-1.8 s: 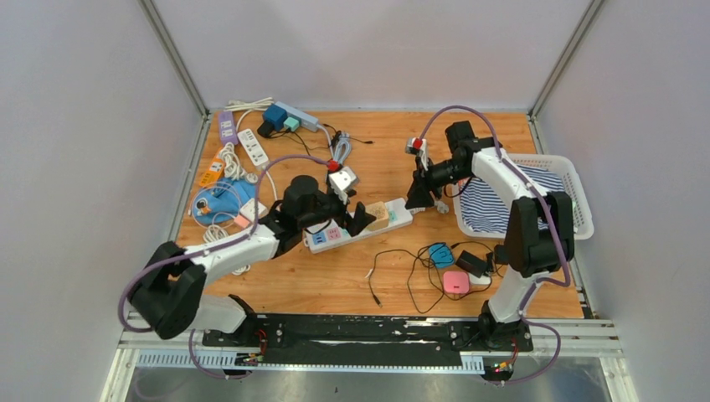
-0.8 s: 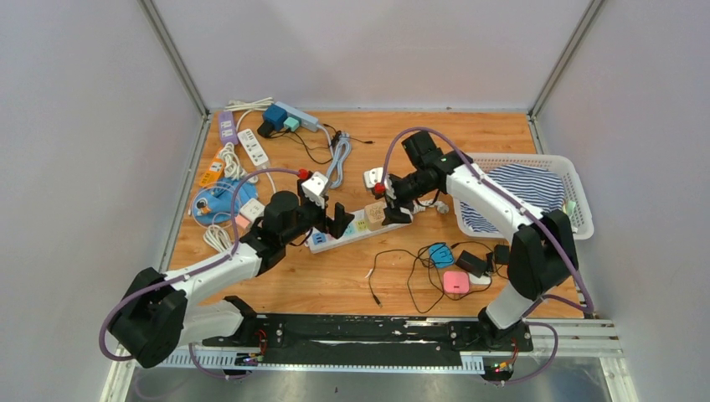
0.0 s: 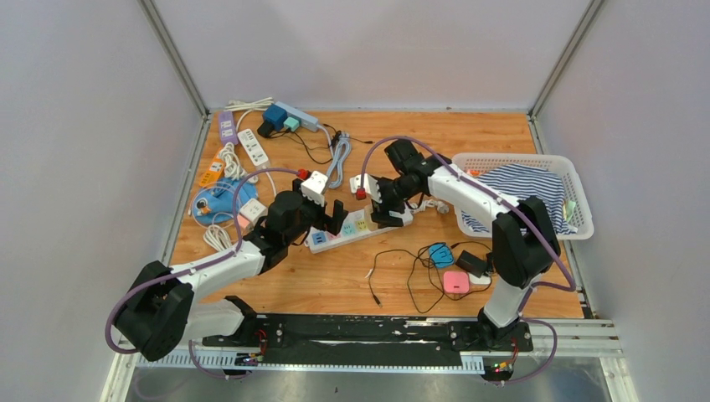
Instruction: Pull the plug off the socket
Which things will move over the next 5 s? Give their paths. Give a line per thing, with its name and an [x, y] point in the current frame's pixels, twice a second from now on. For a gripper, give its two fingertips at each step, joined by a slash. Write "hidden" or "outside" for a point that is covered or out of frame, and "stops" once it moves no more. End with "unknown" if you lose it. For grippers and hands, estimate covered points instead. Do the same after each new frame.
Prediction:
beige cube plug: [377, 215] [377, 215] [377, 215] [378, 216] [381, 219] [386, 222] stops
white power strip with coloured sockets: [359, 225] [359, 225] [359, 225] [360, 227] [363, 230] [368, 234] [373, 237] stops
robot's left gripper: [320, 196]/[347, 210] [320, 196]/[346, 210] [320, 197]/[346, 209] [323, 200]/[349, 213] [325, 200]/[350, 214] [334, 203]/[356, 222] [352, 221]/[365, 250] [356, 223]/[367, 252] [361, 221]/[371, 250] [366, 224]/[374, 249] [373, 231]/[377, 245]
robot's right gripper: [378, 227]/[374, 202] [376, 228]/[371, 206] [376, 227]/[370, 208] [376, 227]/[371, 209] [379, 229]/[372, 211] [388, 231]/[381, 213] stops

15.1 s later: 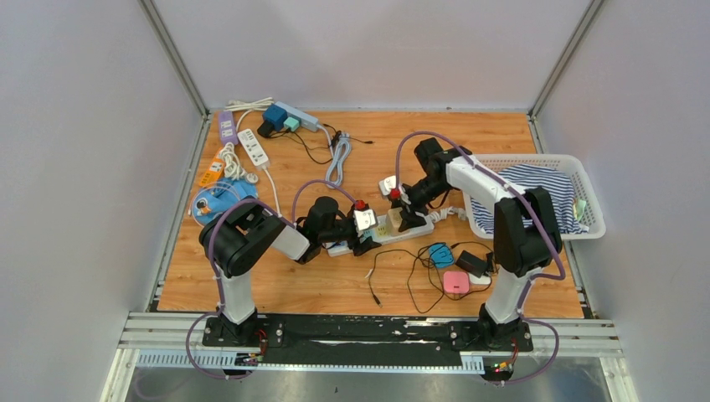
beige cube plug: [398, 221] [399, 222] [400, 223] [407, 220] [429, 228] [448, 236] [480, 231] [501, 250] [532, 259] hidden [535, 262]
robot's left gripper: [375, 220]/[381, 243] [374, 219]/[380, 242] [373, 217]/[380, 241] [367, 215]/[378, 243] [358, 218]/[371, 244] stops
robot's right gripper: [399, 230]/[392, 213] [398, 234]/[390, 216] [400, 233]/[392, 215] [406, 231]/[398, 212] [430, 238]/[424, 217] [445, 250]/[443, 228] [473, 239]/[480, 219] [501, 253]/[514, 235] [528, 260]/[544, 248] [531, 267]/[547, 256] [526, 267]/[542, 258]

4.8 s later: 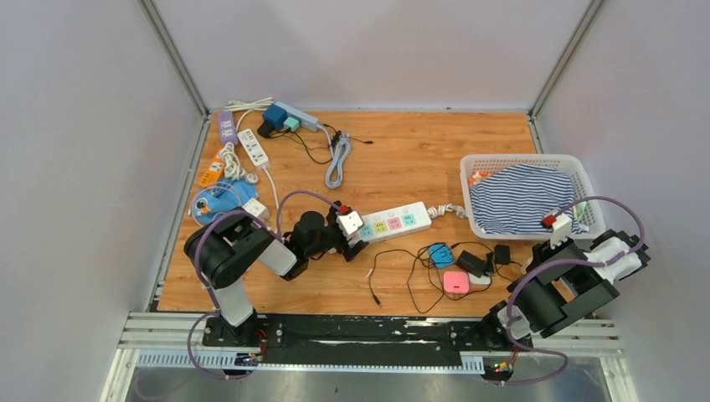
robot's left gripper: [354, 215]/[369, 242] [354, 215]/[369, 242] [354, 215]/[369, 242] [354, 215]/[369, 241] [353, 215]/[368, 241] [351, 209]/[368, 235] [348, 198]/[369, 222] [344, 170]/[370, 191] [316, 157]/[349, 170] [305, 167]/[338, 180] [304, 170]/[336, 185]
robot's right gripper: [528, 269]/[544, 259] [524, 265]/[539, 256] [524, 266]/[541, 256] [520, 268]/[539, 256] [522, 266]/[542, 253] [517, 253]/[537, 234] [462, 234]/[472, 210] [422, 229]/[420, 201] [401, 222]/[394, 196] [396, 224]/[390, 199] [394, 233]/[388, 206]

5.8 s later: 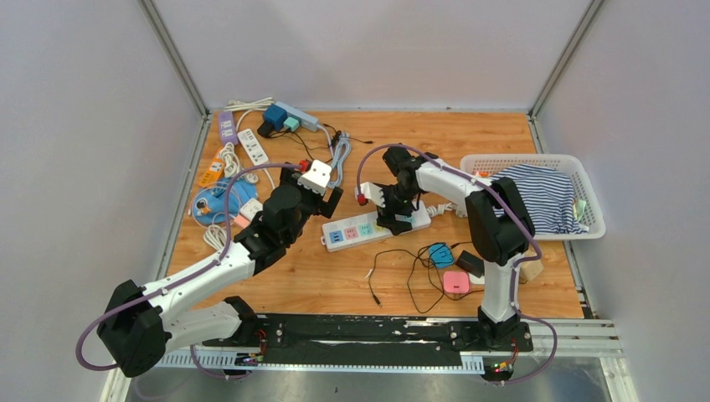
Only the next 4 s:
white power strip with coloured sockets: [376, 227] [376, 222] [377, 211] [377, 202] [377, 194] [374, 187] [394, 172] [428, 150] [434, 146]
robot's right gripper: [394, 234]/[390, 210] [393, 233]/[389, 210] [389, 224]/[390, 202] [393, 213]/[398, 192] [391, 201]/[394, 179] [387, 196]/[382, 172] [405, 164]/[399, 140] [445, 159]/[443, 136] [449, 157]/[449, 135]

